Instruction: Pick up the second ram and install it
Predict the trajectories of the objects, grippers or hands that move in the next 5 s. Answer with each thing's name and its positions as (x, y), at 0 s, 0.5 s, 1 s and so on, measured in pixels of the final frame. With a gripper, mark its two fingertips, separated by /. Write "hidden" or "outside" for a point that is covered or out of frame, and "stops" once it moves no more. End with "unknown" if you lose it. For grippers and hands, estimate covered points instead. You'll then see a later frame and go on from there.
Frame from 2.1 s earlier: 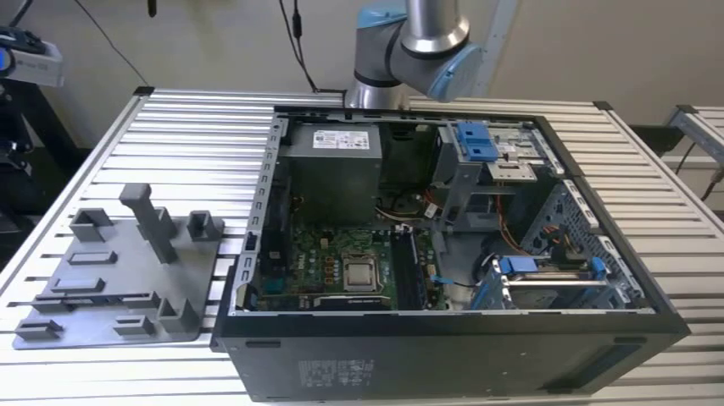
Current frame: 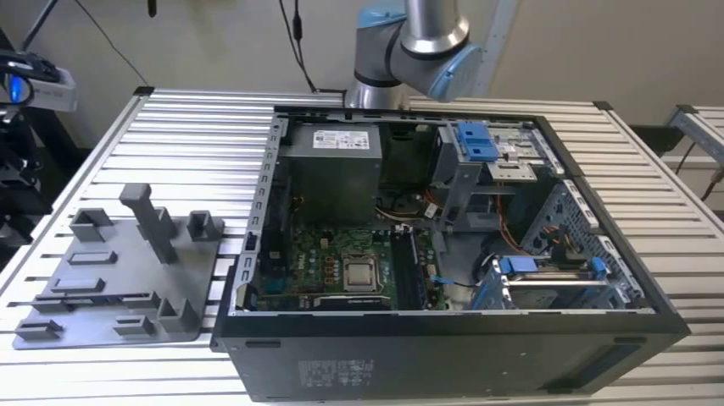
gripper: (41, 215)/(24, 244) (44, 220)/(28, 249) (50, 224)/(34, 253) (56, 228)/(42, 257) (59, 232)/(45, 260) (61, 235)/(47, 263) (64, 239)/(51, 267) (67, 242)/(54, 270) (71, 245)/(57, 274) (74, 250)/(61, 278) (78, 254)/(66, 282)

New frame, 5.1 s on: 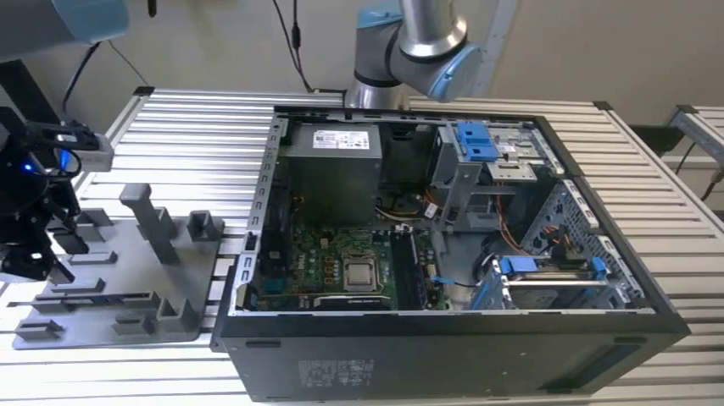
gripper: (79, 255)/(67, 283) (83, 259)/(71, 287) (87, 263)/(75, 291) (91, 267)/(80, 295) (94, 271)/(83, 298) (97, 275)/(86, 302) (99, 279)/(89, 306) (102, 281)/(92, 308) (102, 282)/(92, 308) (102, 283)/(93, 307) (101, 288)/(95, 303)

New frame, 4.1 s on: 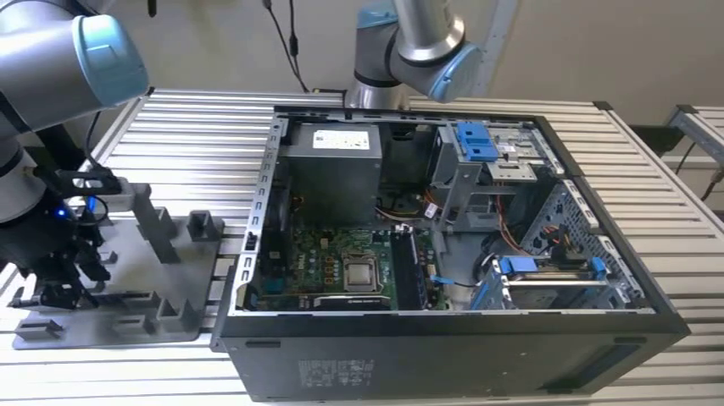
RAM stick with gray grip: (95, 300) (95, 298) (94, 296) (94, 294) (94, 293) (94, 293) (93, 293) (88, 291) (85, 286) (81, 284) (78, 280)
gripper: (102, 282)/(92, 308) (101, 285)/(94, 306) (100, 288)/(95, 303) (99, 293)/(97, 298) (98, 294)/(97, 297) (98, 294)/(97, 297) (98, 293)/(97, 296) (95, 290)/(94, 293) (92, 287)/(91, 290) (89, 284)/(88, 286) (86, 280)/(85, 283)

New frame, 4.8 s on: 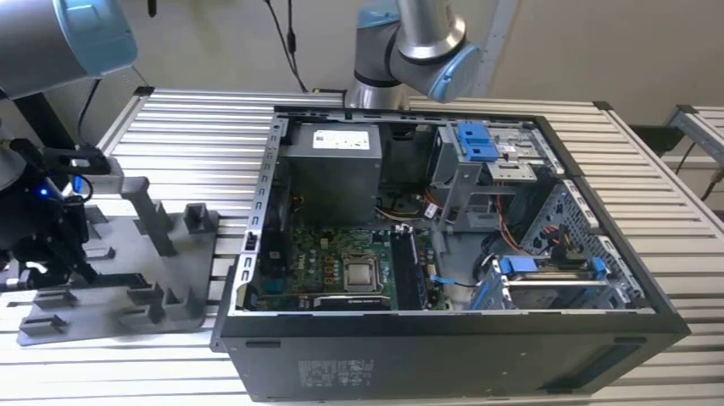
RAM stick with gray grip: (79, 282) (76, 277) (74, 273) (71, 268) (68, 264) (66, 262) (63, 259) (62, 257) (59, 252) (56, 246) (53, 241)
gripper: (88, 282)/(87, 285) (84, 277)/(82, 280) (78, 271)/(77, 274) (74, 267)/(73, 269) (72, 264)/(70, 267) (69, 261)/(68, 264) (66, 259)/(65, 261) (64, 256)/(63, 258) (62, 250)/(60, 253) (58, 245)/(57, 248) (55, 241)/(53, 244)

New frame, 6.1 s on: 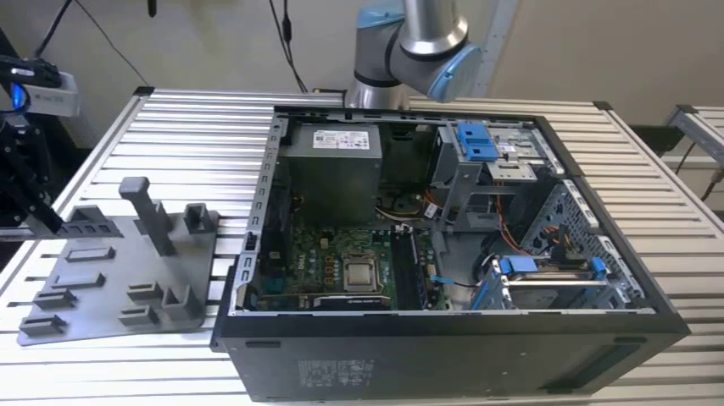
RAM stick with gray grip: (51, 230) (47, 224) (41, 217) (35, 209) (25, 197) (16, 185) (12, 179) (10, 175) (10, 175) (12, 175) (24, 175)
gripper: (53, 231)/(51, 234) (48, 225)/(46, 228) (43, 218)/(41, 221) (35, 208)/(33, 211) (25, 197)/(23, 199) (15, 185)/(13, 188) (8, 177)/(6, 180) (6, 175)/(4, 178) (7, 175)/(4, 178) (7, 175)/(5, 178) (16, 174)/(14, 177)

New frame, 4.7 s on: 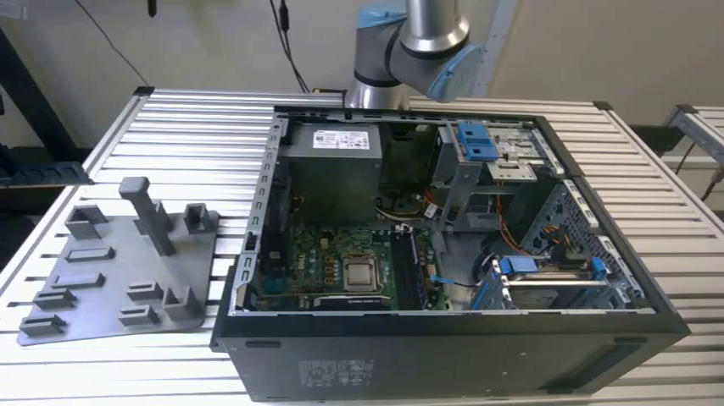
RAM stick with gray grip: (12, 175) (31, 175) (49, 176) (63, 176) (76, 176) (87, 176) (104, 176) (121, 176) (138, 176) (156, 176) (174, 176)
gripper: (8, 174)/(6, 177) (26, 174)/(24, 177) (49, 174)/(48, 177) (64, 174)/(62, 177) (75, 174)/(73, 177) (87, 174)/(85, 177) (101, 174)/(100, 177) (120, 174)/(118, 177) (137, 174)/(136, 177) (155, 174)/(154, 177) (172, 173)/(171, 176)

